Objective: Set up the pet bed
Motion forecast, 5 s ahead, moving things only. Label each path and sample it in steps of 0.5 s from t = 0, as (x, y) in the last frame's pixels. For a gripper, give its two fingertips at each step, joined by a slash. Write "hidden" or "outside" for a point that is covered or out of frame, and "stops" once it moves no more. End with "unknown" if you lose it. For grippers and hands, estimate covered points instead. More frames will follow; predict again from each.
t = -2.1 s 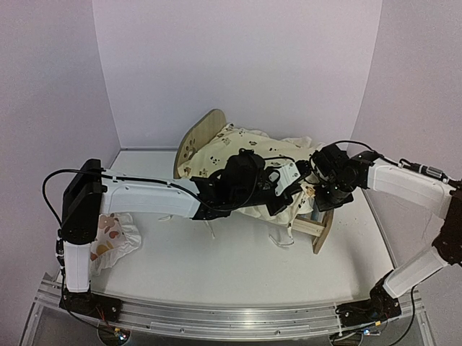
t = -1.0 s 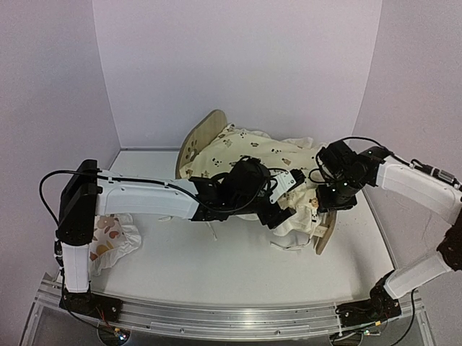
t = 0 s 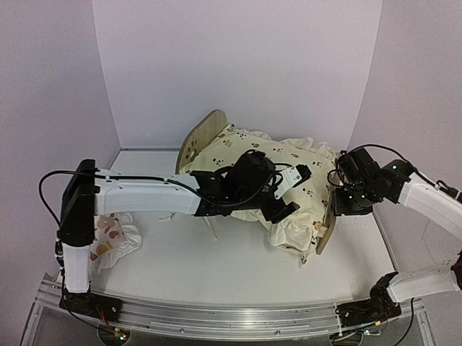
robot's left gripper: (285, 187)/(298, 209) (265, 231)/(273, 252) (258, 252)/(266, 270) (250, 260)/(257, 277) (258, 256)/(266, 272) (259, 256)/(266, 272) (269, 245)/(277, 261) (270, 241)/(277, 253) (273, 247)/(273, 247) (274, 230)/(274, 230) (272, 213)/(272, 213)
robot's right gripper: (332, 208)/(349, 207) (340, 218)/(355, 223) (321, 263)/(332, 267) (318, 240)/(324, 242) (333, 223)/(338, 225) (330, 223)/(340, 228) (328, 244)/(337, 249) (331, 242)/(340, 248) (332, 245)/(341, 250) (317, 245)/(325, 250) (315, 234)/(324, 238)

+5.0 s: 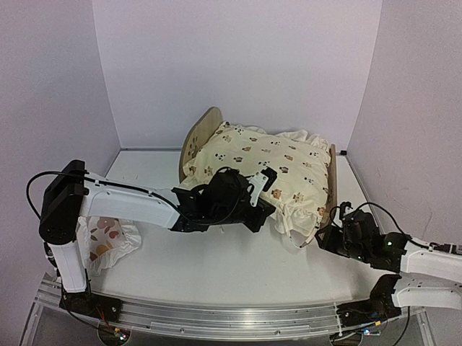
wooden pet bed frame: (257, 174) (257, 174) (257, 174) (257, 174) (257, 174) (257, 174) (257, 174) (256, 178) (255, 182) (254, 186) (251, 189)
cream bear-print ruffled cushion: (259, 174) (259, 174) (259, 174) (259, 174) (259, 174) (259, 174) (259, 174) (258, 179) (257, 181) (256, 184) (253, 187)
robot's left gripper: (273, 210)/(273, 210) (279, 174)/(279, 174) (274, 171)/(274, 171) (274, 172)/(274, 172) (274, 172)/(274, 173) (278, 202)/(278, 202) (279, 235)/(279, 235) (278, 253)/(278, 253) (289, 239)/(289, 239) (300, 209)/(300, 209) (307, 201)/(307, 201)
robot's right gripper: (316, 234)/(325, 238) (308, 251)/(319, 249) (301, 244)/(313, 244) (300, 246)/(311, 247) (304, 247)/(304, 247) (313, 252)/(314, 252) (328, 254)/(328, 254) (329, 230)/(329, 230) (330, 230)/(330, 230) (308, 250)/(308, 250) (290, 265)/(290, 265)

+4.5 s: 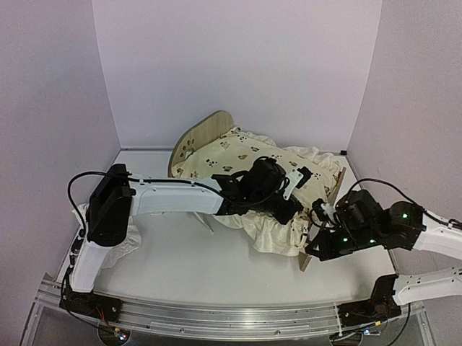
wooden pet bed frame: (254, 187) (251, 189) (248, 192) (245, 195) (244, 195) (247, 192) (253, 184) stops
cream bear-print ruffled cushion: (256, 185) (253, 187) (250, 190) (247, 193) (245, 193) (248, 190) (254, 182) stops
robot's left gripper: (300, 209)/(300, 209) (307, 201)/(307, 201) (295, 173)/(295, 173) (262, 209)/(262, 209) (215, 210)/(215, 210) (212, 234)/(212, 234) (242, 228)/(242, 228) (250, 236)/(250, 236) (270, 234)/(270, 234) (263, 270)/(264, 270) (277, 282)/(277, 282)
robot's right gripper: (308, 250)/(308, 250) (290, 265)/(290, 265) (267, 250)/(267, 250) (264, 251)/(264, 251) (210, 279)/(210, 279) (230, 294)/(230, 294) (265, 256)/(265, 256) (257, 290)/(259, 289) (268, 287)/(283, 277) (303, 264)/(318, 255) (308, 263)/(325, 255)

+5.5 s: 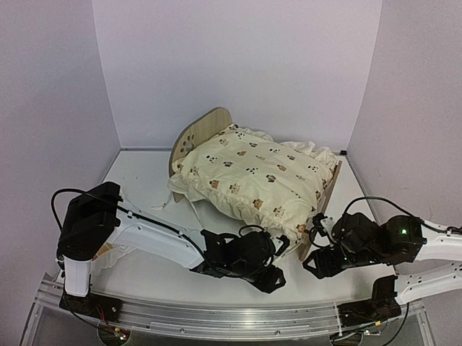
robot's left gripper: (273, 278)/(284, 284) (267, 277)/(283, 288) (255, 276)/(264, 284) (254, 285)/(260, 290) (260, 287)/(260, 287) (270, 281)/(270, 281) (267, 281)/(267, 281) (264, 284)/(264, 284) (268, 281)/(268, 281) (271, 276)/(271, 276) (271, 276)/(271, 276)
robot's right gripper: (304, 265)/(321, 258) (301, 262)/(319, 255) (299, 262)/(317, 256) (299, 262)/(316, 256) (299, 261)/(316, 254) (294, 260)/(311, 252) (281, 282)/(295, 277) (275, 283)/(285, 281) (281, 276)/(291, 275) (283, 278)/(294, 278) (285, 279)/(285, 279)

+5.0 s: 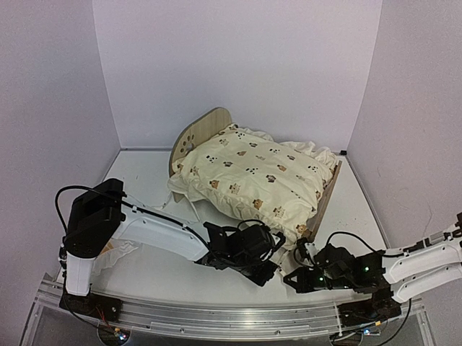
robot's left gripper: (271, 276)/(271, 276) (262, 278)/(263, 278) (273, 272)/(274, 272) (280, 262)/(280, 262) (280, 261)/(280, 261) (280, 261)/(280, 262) (253, 254)/(265, 260) (265, 252)/(272, 260) (277, 254)/(282, 263) (283, 258)/(283, 258) (287, 261)/(287, 261)
robot's right gripper: (285, 279)/(285, 279) (302, 280)/(303, 280) (300, 274)/(312, 270) (293, 273)/(305, 263) (284, 267)/(294, 256) (285, 261)/(285, 260) (291, 261)/(291, 261) (295, 261)/(295, 261) (297, 262)/(298, 262) (299, 263)/(299, 263) (293, 260)/(293, 260)

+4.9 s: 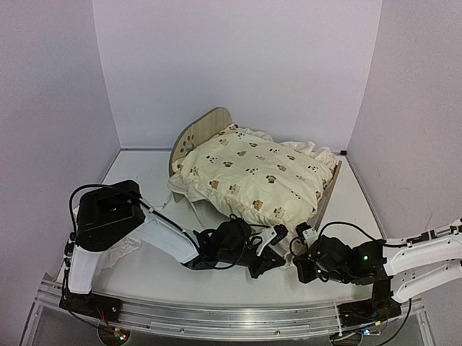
robot's left gripper: (283, 262)/(284, 262) (286, 262)/(286, 262) (288, 260)/(288, 260) (288, 259)/(288, 259) (276, 255)/(283, 264) (264, 242)/(271, 248) (278, 247)/(284, 254) (280, 246)/(286, 253) (279, 243)/(286, 251) (283, 238)/(289, 245) (283, 243)/(288, 249)

